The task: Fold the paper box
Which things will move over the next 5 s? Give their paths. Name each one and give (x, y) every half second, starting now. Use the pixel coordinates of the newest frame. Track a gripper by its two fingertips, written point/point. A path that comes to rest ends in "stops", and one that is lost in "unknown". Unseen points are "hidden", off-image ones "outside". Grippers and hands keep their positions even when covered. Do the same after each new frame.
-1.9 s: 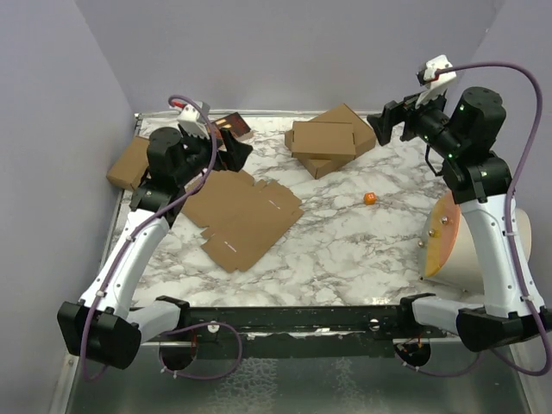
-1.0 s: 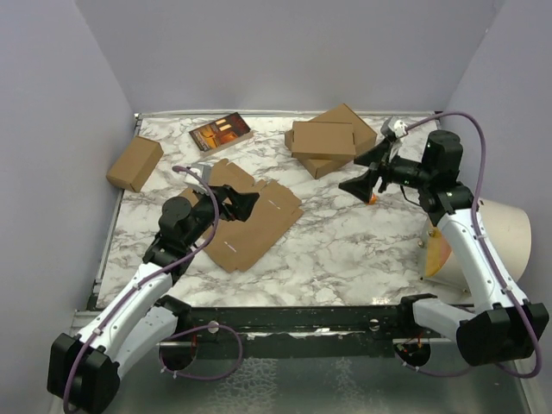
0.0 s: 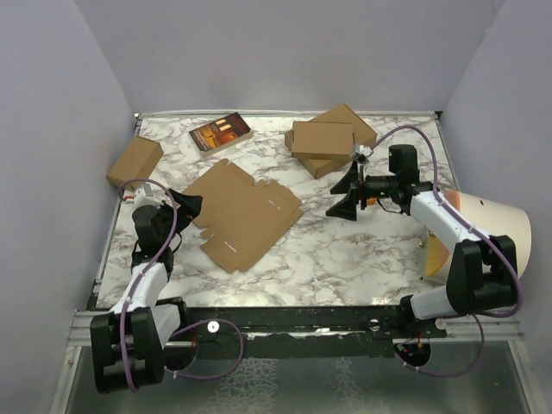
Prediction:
unfolded brown cardboard box: (240, 214) (240, 214) (240, 214) (244, 211) (256, 203) (267, 195) (276, 196) (285, 198) (294, 199) stops
robot's left gripper: (185, 209)/(200, 196) (187, 219)/(196, 207) (191, 217)/(195, 212) (196, 212)/(196, 212) (209, 196)/(209, 196) (226, 184)/(226, 184) (239, 185)/(239, 185) (247, 185)/(247, 185) (252, 184)/(252, 184) stops
robot's right gripper: (327, 211)/(330, 191) (327, 211)/(331, 191) (327, 211)/(331, 191) (327, 211)/(331, 191) (327, 211)/(331, 191) (333, 205)/(336, 186) (334, 179)/(336, 163) (333, 190)/(335, 176) stops

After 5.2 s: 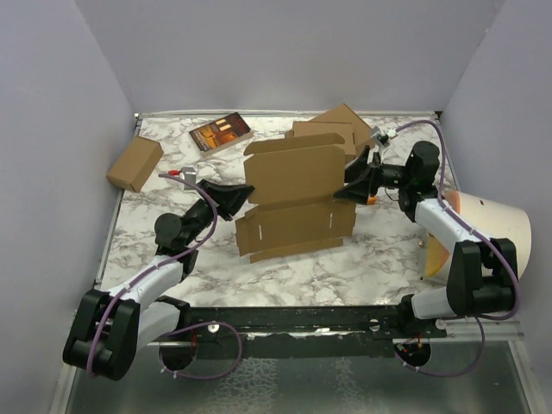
unfolded brown cardboard box: (294, 198) (297, 196) (298, 199) (299, 199) (300, 198) (302, 199) (304, 200) (307, 201) (308, 206) stops
robot's left gripper: (252, 184)/(252, 184) (255, 179)/(255, 179) (255, 185)/(255, 185) (255, 186)/(255, 186) (256, 185)/(256, 185) (256, 186)/(256, 186) (259, 189)/(261, 191) (245, 162)/(262, 179) (252, 162)/(264, 177) (263, 170)/(267, 179) (270, 172)/(271, 176)
robot's right gripper: (335, 193)/(335, 179) (336, 193)/(335, 178) (336, 193)/(336, 178) (336, 193)/(335, 179) (336, 195)/(335, 181) (336, 195)/(335, 182) (336, 189)/(336, 188) (338, 189)/(338, 189) (339, 194)/(339, 193) stops

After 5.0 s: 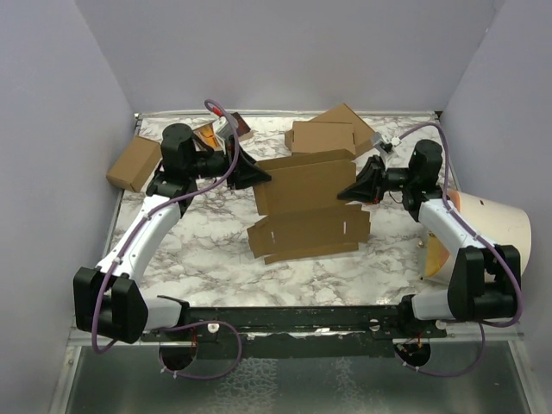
unfolded brown cardboard box: (308, 206) (308, 207) (303, 208) (298, 209) (299, 208) (299, 207) (298, 204) (297, 203) (300, 208) stops
robot's left gripper: (269, 171)/(271, 176) (273, 177)/(273, 177) (266, 188)/(266, 188) (256, 195)/(256, 195) stops
robot's right gripper: (339, 194)/(339, 193) (339, 193)/(339, 193) (344, 196)/(339, 178) (353, 173)/(356, 163) (349, 185)/(350, 177) (347, 193)/(347, 184) (336, 200)/(335, 190) (336, 198)/(335, 188) (335, 198)/(335, 193) (334, 199)/(334, 198) (335, 201)/(334, 193)

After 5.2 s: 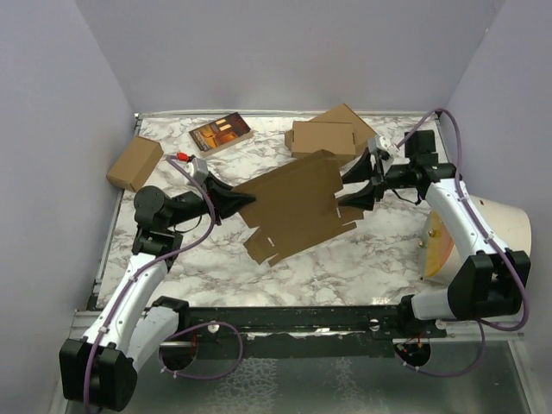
unfolded brown cardboard box: (297, 208) (280, 190) (270, 175) (272, 163) (278, 156) stops
robot's left gripper: (255, 195)/(255, 195) (235, 178)/(235, 178) (225, 168)/(225, 168) (221, 156)/(221, 156) (221, 148)/(221, 148) (219, 147)/(219, 147) stops
robot's right gripper: (340, 201)/(338, 181) (348, 188)/(351, 168) (351, 174)/(359, 168) (356, 164)/(360, 160) (356, 163)/(359, 159) (356, 168)/(357, 162) (355, 177)/(355, 170) (355, 178)/(355, 172) stops

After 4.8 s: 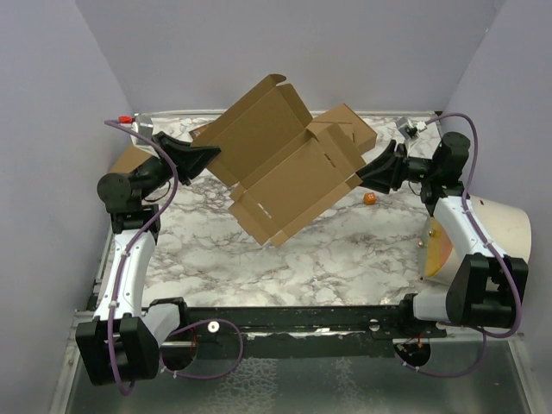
unfolded brown cardboard box: (278, 160) (277, 158) (276, 156) (278, 154) (279, 154) (280, 155) (280, 155) (279, 155) (277, 154) (273, 154) (265, 153)
robot's left gripper: (217, 145)/(217, 145) (217, 144)/(217, 144) (217, 143)/(217, 143) (217, 143)/(217, 143) (218, 145)/(218, 145) (218, 147)/(218, 147) (219, 149)/(219, 149) (218, 148)/(218, 148) (218, 148)/(218, 148) (215, 149)/(215, 149) (208, 155)/(208, 155)
robot's right gripper: (357, 181)/(356, 174) (356, 182)/(355, 176) (349, 186)/(348, 179) (347, 188)/(345, 181) (346, 189)/(345, 185) (346, 186)/(345, 181) (345, 182)/(345, 179) (345, 181)/(345, 180) (345, 183)/(344, 182) (364, 179)/(370, 157) (350, 204)/(352, 182)

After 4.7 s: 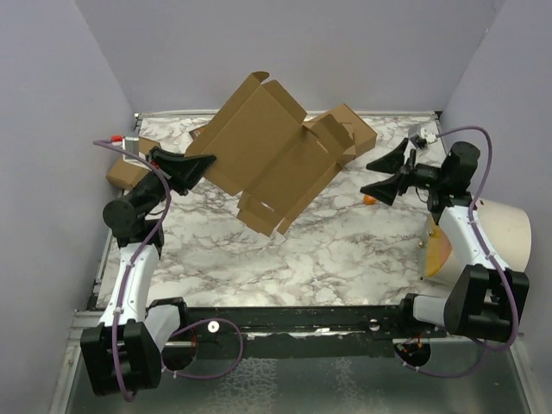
unfolded brown cardboard box: (269, 154) (262, 152) (273, 154) (283, 156) (291, 158) (300, 159) (306, 161) (309, 162) (312, 164) (311, 171) (286, 189)
robot's left gripper: (212, 153)/(212, 153) (208, 157)/(208, 157) (230, 159)/(230, 159) (237, 160)/(237, 160) (240, 161)/(240, 161) (245, 162)/(245, 162) (248, 161)/(248, 161) (260, 161)/(260, 161) (265, 163)/(265, 163) (261, 167)/(261, 167) (248, 168)/(248, 168)
robot's right gripper: (362, 188)/(367, 166) (342, 207)/(345, 189) (332, 197)/(336, 191) (335, 190)/(337, 188) (340, 186)/(341, 185) (338, 187)/(344, 182) (343, 183)/(345, 181) (345, 183)/(345, 182) (345, 184)/(346, 184) (342, 184)/(349, 178) (348, 190)/(360, 168)

